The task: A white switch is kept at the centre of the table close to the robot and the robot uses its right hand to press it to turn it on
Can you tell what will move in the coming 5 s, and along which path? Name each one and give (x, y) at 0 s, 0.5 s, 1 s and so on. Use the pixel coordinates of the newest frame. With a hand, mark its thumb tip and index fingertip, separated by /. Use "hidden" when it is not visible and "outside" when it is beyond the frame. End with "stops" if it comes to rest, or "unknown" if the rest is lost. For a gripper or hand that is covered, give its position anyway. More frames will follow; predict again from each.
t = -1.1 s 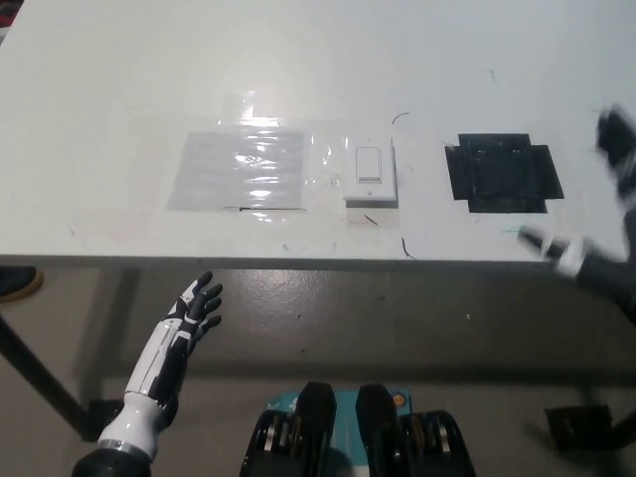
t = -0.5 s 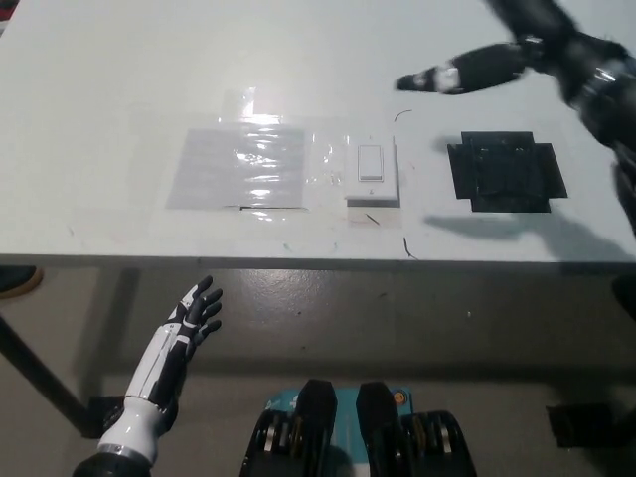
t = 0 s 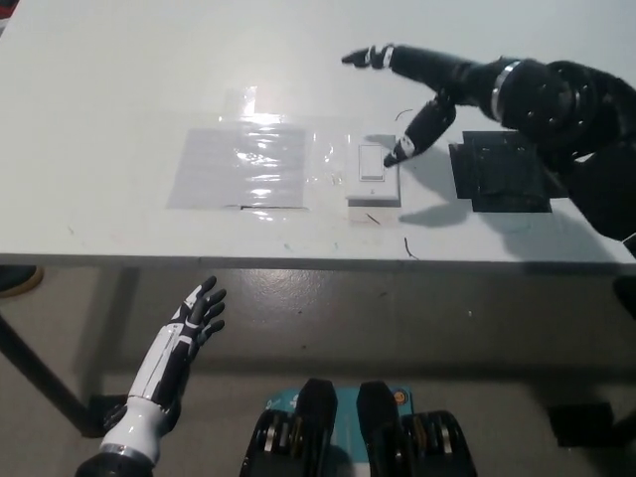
right robot hand: (386, 164)/(342, 61) (391, 195)/(344, 106) (379, 219)/(328, 138) (381, 234)/(329, 156) (386, 248)/(335, 170) (386, 254)/(334, 175) (382, 231)/(334, 147) (406, 183)/(376, 72) (471, 192)/(475, 41) (492, 354)/(525, 237) (484, 373)/(528, 289)

